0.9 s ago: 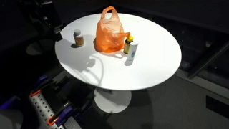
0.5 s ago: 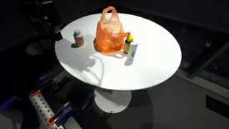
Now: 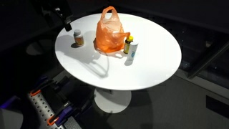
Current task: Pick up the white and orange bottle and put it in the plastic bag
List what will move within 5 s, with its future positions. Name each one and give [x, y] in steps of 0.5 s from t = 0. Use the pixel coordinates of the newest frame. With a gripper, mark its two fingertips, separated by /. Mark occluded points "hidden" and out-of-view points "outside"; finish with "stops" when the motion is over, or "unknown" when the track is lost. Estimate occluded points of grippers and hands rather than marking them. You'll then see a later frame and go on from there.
white and orange bottle: [78, 38] [78, 38] [78, 38] [78, 38] [78, 38] [79, 37] [83, 28] [97, 15] [112, 11] [116, 17] [111, 21]
black robot gripper: [52, 26]/[69, 30] [60, 17]/[77, 20] [65, 20]/[81, 23] [70, 23]/[85, 27] [71, 29]/[83, 31] [75, 30]/[82, 31] [78, 20]/[86, 22] [91, 6]/[99, 7] [106, 2]/[115, 3] [111, 8]/[119, 10] [107, 12]/[115, 14]

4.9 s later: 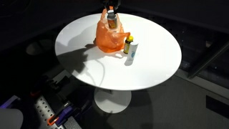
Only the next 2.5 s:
white and orange bottle: [112, 20] [107, 25] [106, 30] [105, 35] hidden hidden
black robot gripper: [107, 12]/[116, 14] [103, 16]/[111, 19] [102, 22]/[109, 25] [101, 28]/[108, 32] [100, 23]/[112, 26] [97, 12]/[111, 15]

